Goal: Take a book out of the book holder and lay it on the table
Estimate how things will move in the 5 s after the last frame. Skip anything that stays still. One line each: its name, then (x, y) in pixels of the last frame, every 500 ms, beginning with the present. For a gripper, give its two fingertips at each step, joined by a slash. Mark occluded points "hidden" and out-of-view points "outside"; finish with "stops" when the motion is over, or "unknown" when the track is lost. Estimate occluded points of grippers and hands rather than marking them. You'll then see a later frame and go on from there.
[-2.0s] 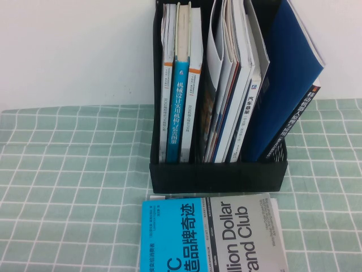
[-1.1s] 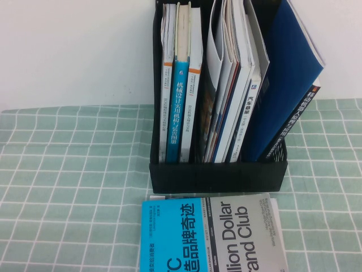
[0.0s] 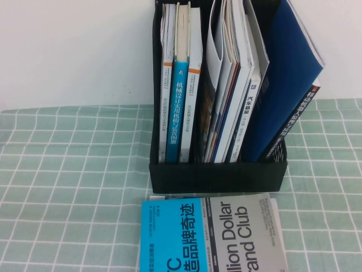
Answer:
black robotics book: (286, 113) (286, 113) (286, 113) (286, 113) (284, 112) (283, 112) (283, 112) (282, 111) (277, 109) (308, 88) (322, 60)
dark blue folder: (283, 82) (283, 82) (283, 82) (283, 82) (268, 82) (254, 82) (250, 82) (250, 82) (250, 82) (271, 84) (282, 83)
robot's left gripper: outside outside (162, 14)/(162, 14) (355, 40)/(355, 40) (345, 63)/(345, 63) (307, 68)/(307, 68) (302, 71)/(302, 71) (302, 71)/(302, 71) (305, 73)/(305, 73) (312, 27)/(312, 27) outside
robot's right gripper: outside outside outside outside outside outside (316, 120)/(335, 111) (285, 108)/(302, 103) (288, 92)/(294, 90) (326, 47)/(333, 46) outside

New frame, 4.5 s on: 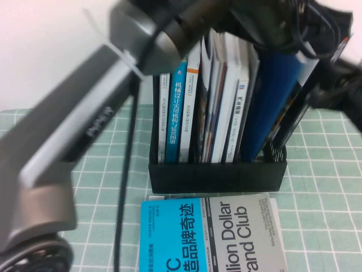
black robotics book: (308, 88) (322, 60) (287, 92) (231, 159) (206, 210) (209, 230) (210, 233) stops
dark blue folder: (271, 84) (282, 83) (286, 82) stops
robot's left gripper: (312, 27)/(312, 27) outside outside (93, 105)/(93, 105) (74, 178)/(74, 178) (76, 178)/(76, 178) (14, 132)/(14, 132) outside (61, 218)/(61, 218) (95, 252)/(95, 252) (77, 252)/(77, 252)
robot's right gripper: (326, 47)/(333, 46) outside (295, 37)/(302, 20) (181, 168)/(181, 155) (164, 225)/(163, 215) (161, 269)/(161, 240) (174, 167)/(174, 162) outside outside outside outside

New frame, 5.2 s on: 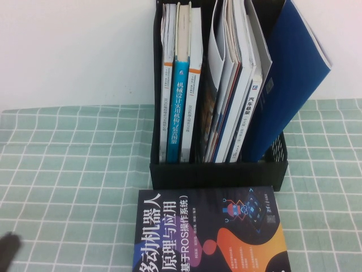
robot's left gripper: (25, 237)/(25, 237) outside (6, 271)/(6, 271) stops

